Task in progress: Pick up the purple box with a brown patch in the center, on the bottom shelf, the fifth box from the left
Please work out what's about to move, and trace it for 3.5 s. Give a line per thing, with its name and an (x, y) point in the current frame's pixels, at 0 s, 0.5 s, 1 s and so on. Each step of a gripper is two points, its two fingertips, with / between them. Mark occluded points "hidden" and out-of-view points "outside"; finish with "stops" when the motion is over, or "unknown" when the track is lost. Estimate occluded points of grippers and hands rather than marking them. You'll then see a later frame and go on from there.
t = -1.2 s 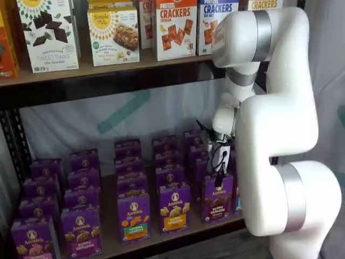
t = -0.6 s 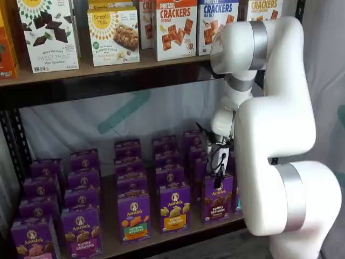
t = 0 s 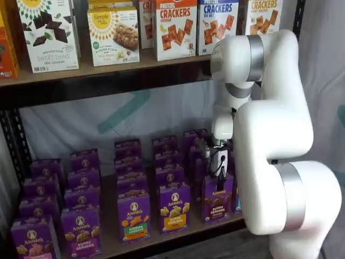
robot gripper: (219, 190)/(215, 178) (218, 195)/(213, 182) (217, 197)/(212, 186) (216, 197)/(213, 187) (216, 195)/(213, 188) (215, 194)/(213, 189) (215, 194)/(213, 189) (215, 197)/(213, 192)

